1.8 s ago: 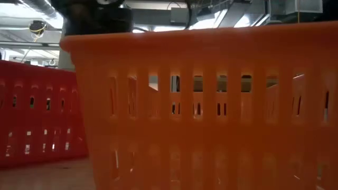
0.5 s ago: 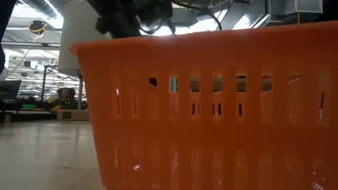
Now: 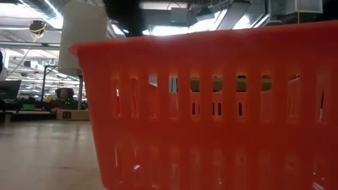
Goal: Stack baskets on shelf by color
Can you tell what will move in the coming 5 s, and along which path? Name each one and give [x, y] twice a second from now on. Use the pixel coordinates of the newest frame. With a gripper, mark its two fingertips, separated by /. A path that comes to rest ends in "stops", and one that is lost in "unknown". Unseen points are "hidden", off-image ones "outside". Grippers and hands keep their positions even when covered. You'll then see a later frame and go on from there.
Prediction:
robot's left gripper: [148, 48]/[148, 48] [64, 26]/[64, 26] [60, 31]/[60, 31] [67, 30]/[67, 30] [69, 29]/[69, 29] [73, 39]/[73, 39] [88, 51]/[88, 51] [93, 54]/[93, 54] [93, 54]/[93, 54] [93, 55]/[93, 55] [92, 58]/[92, 58]
robot's right gripper: outside [166, 15]/[167, 23] [140, 78]/[143, 79] [136, 104]/[139, 103] [157, 118]/[158, 118] [164, 56]/[164, 56] [188, 18]/[188, 18] [199, 47]/[199, 47] [201, 49]/[201, 49] [202, 49]/[202, 49] [195, 43]/[195, 43]

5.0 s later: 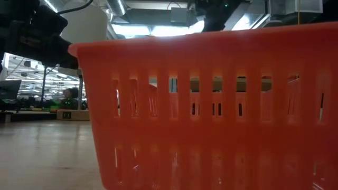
robot's right gripper: [195, 43]/[195, 43] [186, 35]/[188, 36] [194, 48]/[196, 48] [195, 48]/[197, 50] [210, 56]/[214, 54] [216, 60]/[220, 58] [214, 66]/[218, 64] [218, 59]/[222, 56] [222, 35]/[226, 40] [222, 27]/[223, 32] [213, 92]/[212, 89]

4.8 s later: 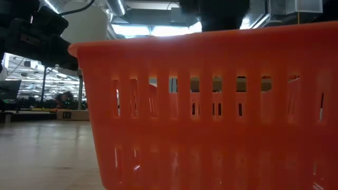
robot's right gripper: [198, 66]/[200, 65] [265, 92]/[261, 87] [291, 115]/[284, 108] [245, 90]/[244, 82] [216, 85]/[215, 82] [223, 115]/[222, 110] [224, 124]/[224, 124] [209, 65]/[209, 65] [224, 29]/[224, 29] [244, 54]/[244, 54] [242, 58]/[242, 58]

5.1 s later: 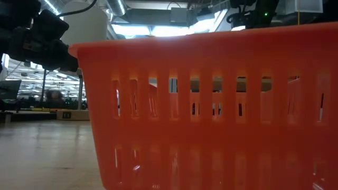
orange slotted basket: [215, 110] [215, 110] [215, 110] [215, 110] [215, 110] [215, 110] [215, 110] [215, 110] [215, 110] [215, 110] [214, 87]
robot's right gripper: [242, 58]/[242, 58] [242, 58]/[240, 57] [237, 38]/[236, 37] [233, 27]/[233, 28] [233, 54]/[234, 53] [232, 44]/[233, 42] [233, 49]/[234, 48] outside/[225, 5] outside/[200, 19] [166, 20]/[168, 45] [233, 85]/[222, 99]

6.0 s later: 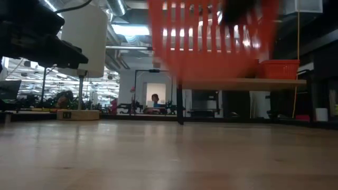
orange slotted basket: [211, 36] [239, 27] [267, 18] [273, 27] [272, 43] [270, 53] [271, 55] [274, 55] [278, 67] stops
robot's left gripper: [89, 59]/[89, 59] [93, 69]/[93, 69] [91, 55]/[91, 55] stops
robot's right gripper: [227, 65]/[227, 65] outside outside [277, 23]/[277, 23] [279, 40]/[279, 40] [272, 48]/[272, 48] [277, 50]/[277, 50] [277, 50]/[275, 50] [280, 50]/[276, 50] [263, 35]/[264, 40] [226, 55]/[225, 60]

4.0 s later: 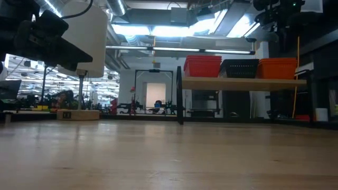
robot's right gripper: [280, 50]/[276, 50] [263, 35]/[264, 40] [226, 55]/[225, 60] [247, 76]/[244, 77] [257, 38]/[253, 44] [262, 44]/[258, 48] stops

